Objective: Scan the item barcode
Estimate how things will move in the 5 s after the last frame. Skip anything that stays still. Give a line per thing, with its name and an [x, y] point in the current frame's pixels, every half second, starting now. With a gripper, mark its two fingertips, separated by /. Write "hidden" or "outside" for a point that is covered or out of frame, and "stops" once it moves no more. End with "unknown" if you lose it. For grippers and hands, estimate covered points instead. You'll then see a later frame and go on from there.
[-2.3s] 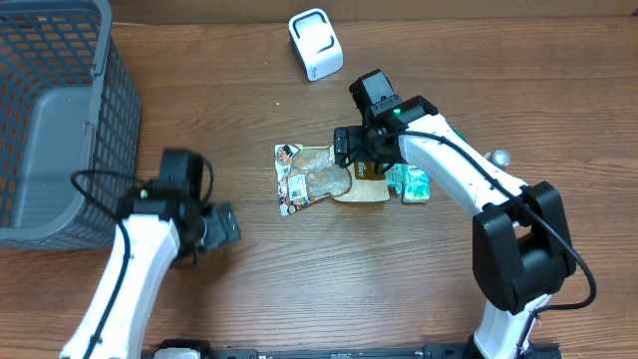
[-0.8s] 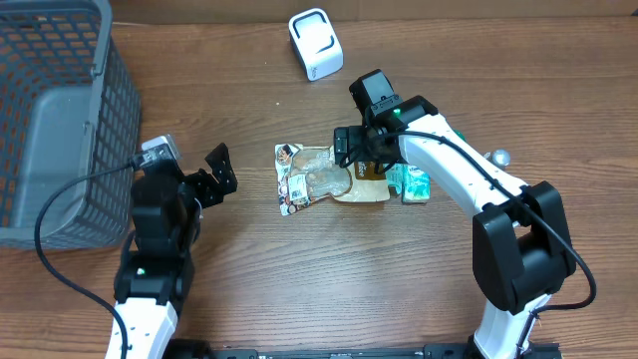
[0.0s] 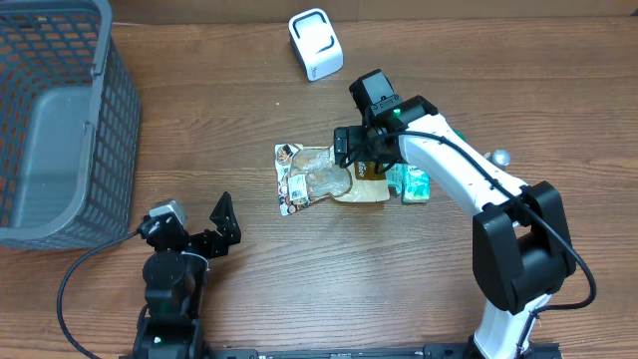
robot's left gripper: [180, 209]/[223, 196] [179, 213]/[222, 201] [178, 211]/[221, 200] [181, 219]/[224, 207] [178, 219]/[221, 208] [173, 214]/[216, 205] [173, 214]/[216, 205] [167, 207]/[212, 199] [172, 214]/[216, 205] [172, 214]/[216, 205] [163, 204]/[217, 202]

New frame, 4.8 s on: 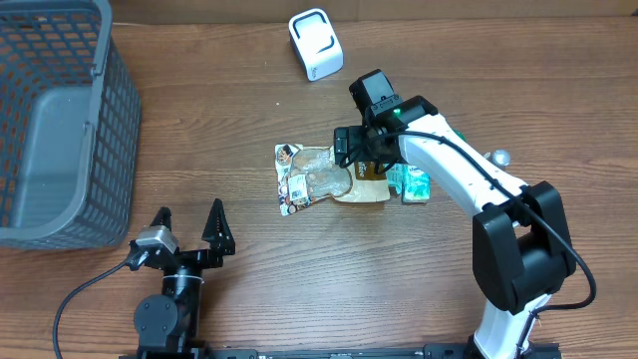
robot's left gripper: [168, 209]/[214, 201] [167, 208]/[222, 211] stops
robot's right gripper: [341, 154]/[385, 152] [341, 154]/[385, 152] [341, 154]/[385, 152] [341, 154]/[385, 152] [341, 154]/[385, 152] [341, 154]/[385, 152] [341, 152]/[386, 151] [353, 112]/[405, 111] [387, 185]/[437, 181] [401, 246]/[449, 243] [394, 242]/[441, 239]

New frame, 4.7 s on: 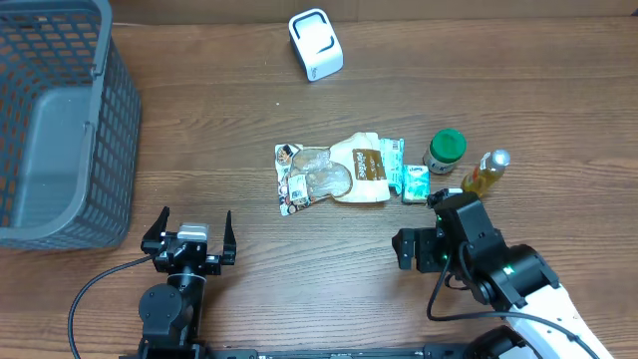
robot's right gripper: [398, 243]/[445, 240] [394, 241]/[441, 239] [394, 241]/[441, 239] [394, 241]/[441, 238] [394, 241]/[441, 238] [403, 249]/[449, 243] [416, 239]/[461, 236] [446, 237]/[492, 240] [447, 238]/[492, 242] [454, 216]/[501, 216] [476, 198]/[526, 188]

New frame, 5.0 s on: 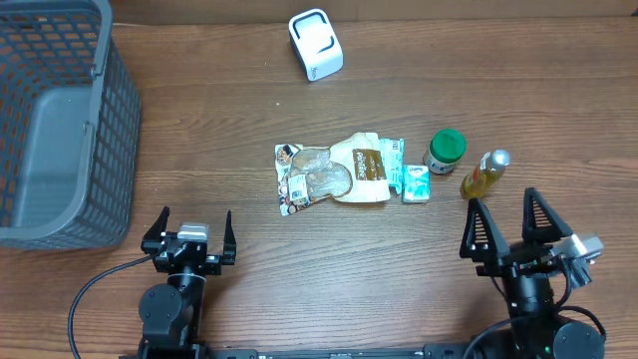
robot's right gripper: [476, 198]/[526, 188] [472, 196]/[520, 184] [461, 196]/[507, 186] [454, 196]/[498, 189] [453, 198]/[497, 198] [452, 200]/[495, 200] [452, 200]/[495, 200] [452, 200]/[495, 200] [447, 204]/[502, 196] stops

